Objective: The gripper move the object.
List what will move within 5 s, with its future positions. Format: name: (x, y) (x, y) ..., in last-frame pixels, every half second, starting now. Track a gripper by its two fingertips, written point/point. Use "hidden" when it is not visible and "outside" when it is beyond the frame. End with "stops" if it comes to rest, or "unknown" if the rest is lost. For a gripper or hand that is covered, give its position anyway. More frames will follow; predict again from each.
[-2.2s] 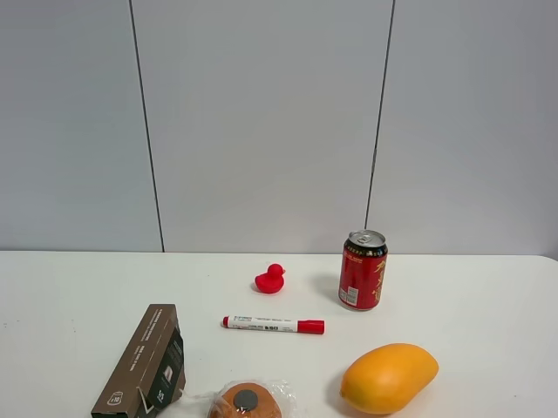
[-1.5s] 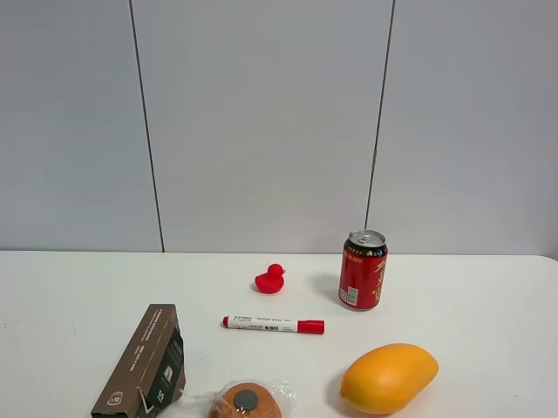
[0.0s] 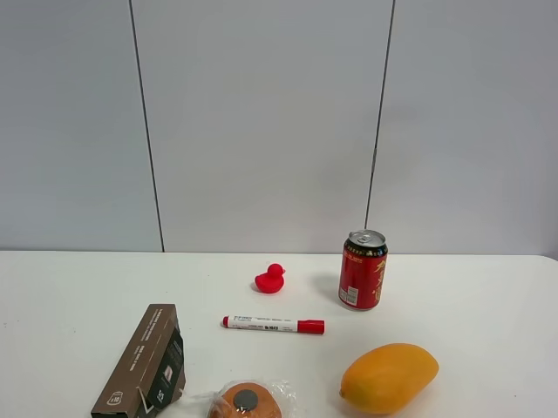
black robot gripper: outside outside outside (388, 240)/(466, 211) (342, 218)/(407, 188) (296, 197)/(347, 165) (277, 226)/(312, 195) (274, 284)/(290, 255) (270, 321)/(281, 290) (265, 338)/(276, 307) (261, 346)/(273, 314)

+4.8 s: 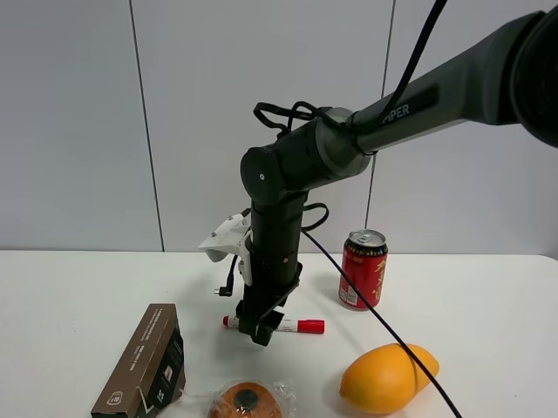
white marker with red cap: (274, 325) (274, 325) (274, 325) (273, 328) (274, 329) (259, 300) (214, 250) (69, 131) (46, 169) (24, 208) (37, 292)
black robot gripper: (261, 345)/(273, 313) (262, 347)/(274, 315) (264, 348)/(275, 318) (269, 344)/(275, 326) (270, 339)/(274, 329) (255, 312)/(261, 301) (208, 262)/(219, 251) (60, 142)/(79, 133) (33, 171)/(57, 167) (8, 203)/(36, 204) (27, 281)/(53, 284)

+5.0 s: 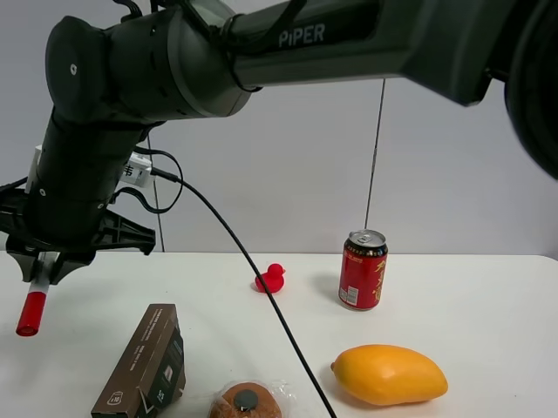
white marker with red cap: (37, 292) (51, 339) (56, 363) (63, 362) (67, 368) (61, 373) (52, 378) (34, 375) (41, 371) (51, 373) (45, 373)
black robot gripper: (27, 281)/(53, 284) (47, 326)/(70, 331) (52, 350)/(74, 354) (58, 349)/(80, 353) (61, 354)/(83, 358) (57, 357)/(84, 360) (52, 357)/(85, 360) (34, 310)/(71, 313) (8, 240)/(72, 231) (67, 193)/(152, 172) (195, 146)/(275, 125)

